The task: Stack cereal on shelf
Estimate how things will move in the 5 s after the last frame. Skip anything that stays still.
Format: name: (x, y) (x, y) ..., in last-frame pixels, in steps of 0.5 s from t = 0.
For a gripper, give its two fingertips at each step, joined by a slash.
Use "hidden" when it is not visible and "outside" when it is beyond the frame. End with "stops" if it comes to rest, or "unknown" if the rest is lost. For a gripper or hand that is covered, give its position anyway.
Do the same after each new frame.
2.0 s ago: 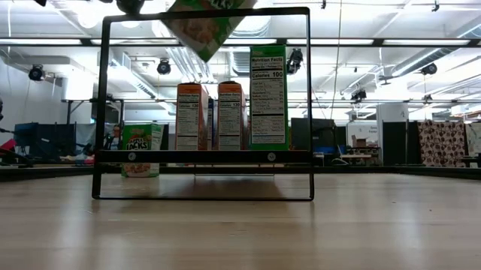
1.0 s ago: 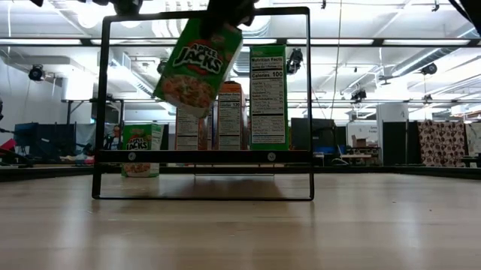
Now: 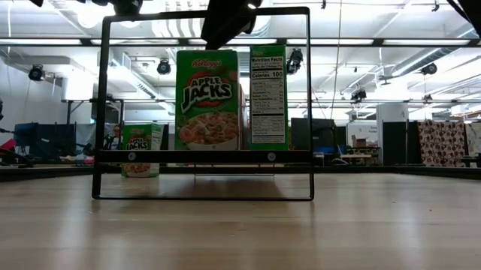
robot's left gripper: outside outside (154, 9)/(154, 9) (176, 43)/(176, 43) (186, 56)/(186, 56) (189, 60)/(189, 60) (189, 53)/(189, 53) (182, 42)/(182, 42) (189, 38)/(189, 38) (196, 51)/(196, 51) (194, 53)/(194, 53)
robot's right gripper: (210, 40)/(212, 51) (222, 15)/(221, 23) (248, 35)/(248, 35) (234, 23)/(234, 23) (224, 42)/(224, 42) (224, 57)/(224, 57) stops

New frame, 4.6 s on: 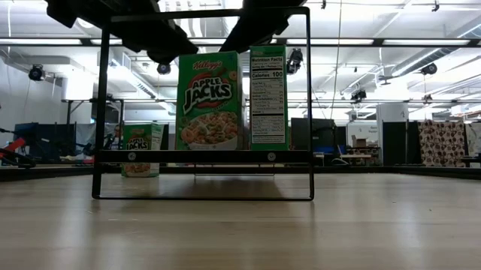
robot's left gripper: (196, 52)/(196, 52) (195, 54)/(195, 54) (199, 48)/(199, 48) (190, 46)/(190, 46) (187, 54)/(187, 54) (187, 54)/(187, 54) (190, 51)/(190, 51) (190, 54)/(190, 54) (193, 56)/(193, 56) (197, 61)/(197, 61) (190, 34)/(190, 34)
robot's right gripper: (224, 54)/(224, 54) (227, 55)/(227, 55) (226, 50)/(226, 50) (224, 44)/(224, 44) (231, 50)/(231, 50) (231, 54)/(231, 54) (230, 55)/(230, 55) (230, 55)/(230, 55) (230, 55)/(230, 55) (228, 49)/(228, 49) (214, 43)/(214, 43)

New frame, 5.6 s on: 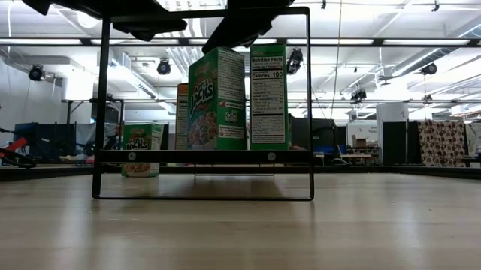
robot's left gripper: (185, 26)/(185, 26) (180, 8)/(180, 8) outside outside outside (163, 36)/(163, 36) (186, 59)/(186, 59) (194, 68)/(194, 68) (195, 68)/(195, 68) (191, 53)/(191, 53) (182, 38)/(182, 38)
robot's right gripper: (207, 51)/(207, 51) (210, 57)/(210, 57) (215, 63)/(215, 63) (217, 54)/(217, 54) (202, 43)/(202, 43) (199, 59)/(199, 59) (209, 68)/(209, 68) (210, 56)/(210, 56) (214, 63)/(214, 63) (221, 70)/(221, 70) (228, 71)/(228, 71)

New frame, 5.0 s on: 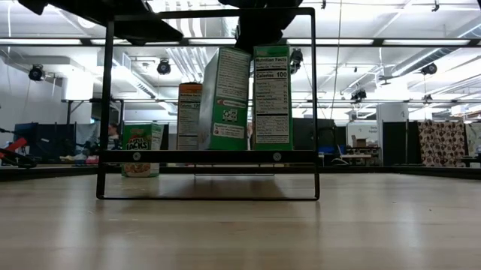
robot's left gripper: (182, 38)/(182, 38) (181, 37)/(181, 37) (182, 40)/(182, 40) (182, 38)/(182, 38) (184, 55)/(184, 55) (175, 65)/(175, 65) (169, 68)/(169, 68) (181, 67)/(181, 67) (189, 65)/(189, 65) (191, 64)/(191, 64) (198, 68)/(198, 68)
robot's right gripper: (228, 71)/(228, 71) (231, 70)/(231, 70) (230, 62)/(230, 62) (217, 46)/(217, 46) (243, 20)/(243, 20) (273, 7)/(273, 7) outside (292, 2)/(292, 2) (292, 2)/(292, 2) (292, 2)/(292, 2) (294, 6)/(294, 6)

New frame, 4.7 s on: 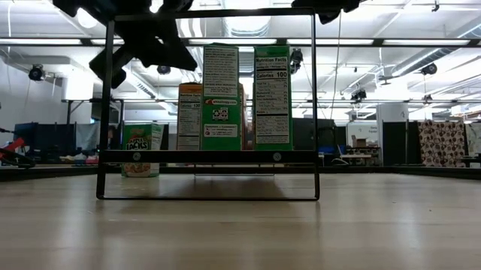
robot's left gripper: (194, 66)/(194, 66) (200, 68)/(200, 68) (205, 70)/(205, 70) (206, 71)/(206, 71) (200, 53)/(200, 53) (183, 29)/(183, 29) (180, 26)/(180, 26) (177, 32)/(177, 32) stops
robot's right gripper: (293, 4)/(293, 4) (294, 7)/(294, 7) (294, 7)/(294, 7) (295, 9)/(295, 9) (294, 12)/(294, 12) (278, 40)/(278, 40) (272, 42)/(272, 42) (256, 51)/(256, 51) (257, 57)/(257, 57) (257, 53)/(257, 53) (257, 61)/(257, 61)

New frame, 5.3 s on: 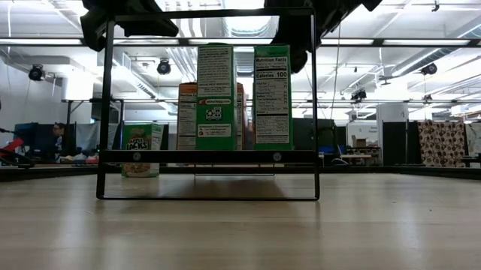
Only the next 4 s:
robot's left gripper: (177, 33)/(177, 33) (177, 33)/(177, 33) (177, 33)/(177, 33) (176, 42)/(176, 42) (174, 55)/(174, 55) (164, 77)/(164, 77) (153, 99)/(153, 99) (157, 108)/(155, 110) (153, 117)/(144, 120)
robot's right gripper: (258, 66)/(258, 66) (258, 67)/(258, 67) (257, 64)/(257, 64) (263, 31)/(263, 31) (283, 25)/(283, 25) (284, 21)/(284, 21) (284, 18)/(284, 18) (288, 21)/(288, 21) (304, 15)/(304, 15)

